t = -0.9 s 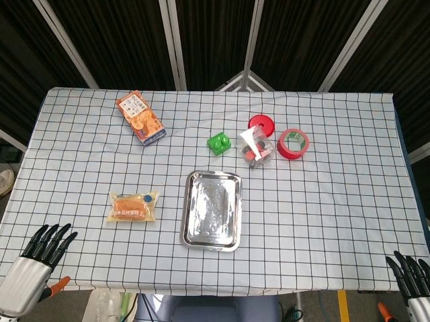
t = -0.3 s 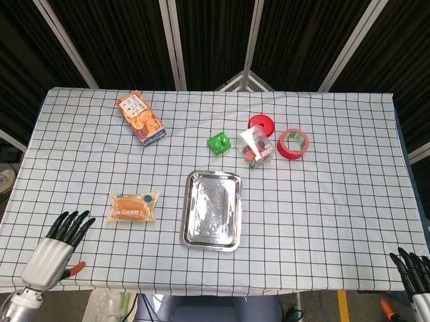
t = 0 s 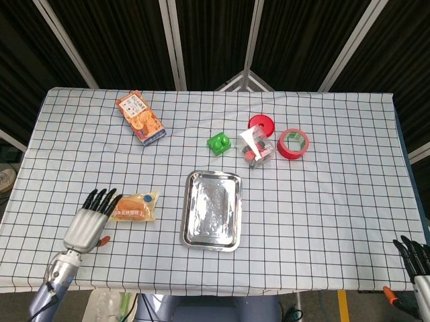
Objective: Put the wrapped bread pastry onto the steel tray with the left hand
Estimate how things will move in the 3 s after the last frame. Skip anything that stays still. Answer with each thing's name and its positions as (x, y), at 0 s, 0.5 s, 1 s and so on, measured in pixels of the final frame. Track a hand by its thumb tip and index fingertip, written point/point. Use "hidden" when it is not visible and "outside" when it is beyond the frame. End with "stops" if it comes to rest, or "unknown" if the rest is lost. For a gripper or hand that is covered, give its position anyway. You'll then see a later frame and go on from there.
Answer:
wrapped bread pastry: (133, 207) (133, 207) (132, 210) (136, 205) (191, 194) (212, 205) (214, 206)
left robot hand: (110, 237)/(122, 195) (135, 227)/(147, 187) (133, 227)/(146, 188) (141, 222)/(157, 185) (190, 209)/(208, 175) (205, 216)/(228, 178) (177, 224)/(201, 182)
right robot hand: (384, 288)/(394, 240) (398, 277)/(411, 230) (394, 275)/(408, 229) (393, 273)/(406, 227) (403, 269)/(426, 225) (408, 268)/(429, 225) (402, 270)/(418, 225)

